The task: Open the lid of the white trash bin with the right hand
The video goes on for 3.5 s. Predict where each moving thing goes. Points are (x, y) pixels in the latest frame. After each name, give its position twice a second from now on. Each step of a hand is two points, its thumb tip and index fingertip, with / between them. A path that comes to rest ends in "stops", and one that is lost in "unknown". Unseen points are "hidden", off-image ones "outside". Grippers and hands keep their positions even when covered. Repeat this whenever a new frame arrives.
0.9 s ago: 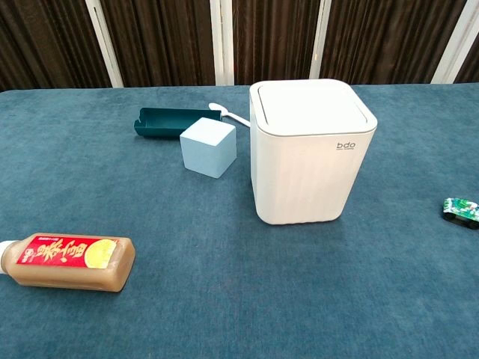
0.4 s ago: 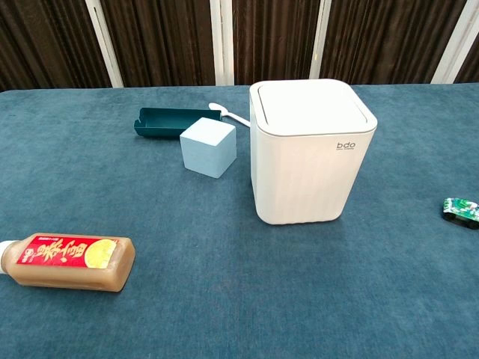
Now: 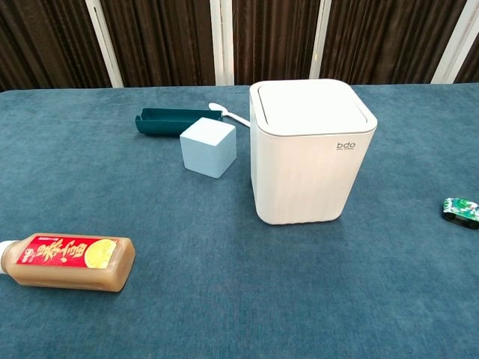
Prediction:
white trash bin with hinged lid: (308, 148) (308, 148) (308, 148) (308, 148) (308, 148) (310, 149) (308, 125) (308, 125)
right robot hand: outside outside (448, 105)/(388, 52) (410, 124)/(353, 79) (385, 142)/(335, 113) (388, 145)/(341, 119) (442, 114)/(397, 61) outside

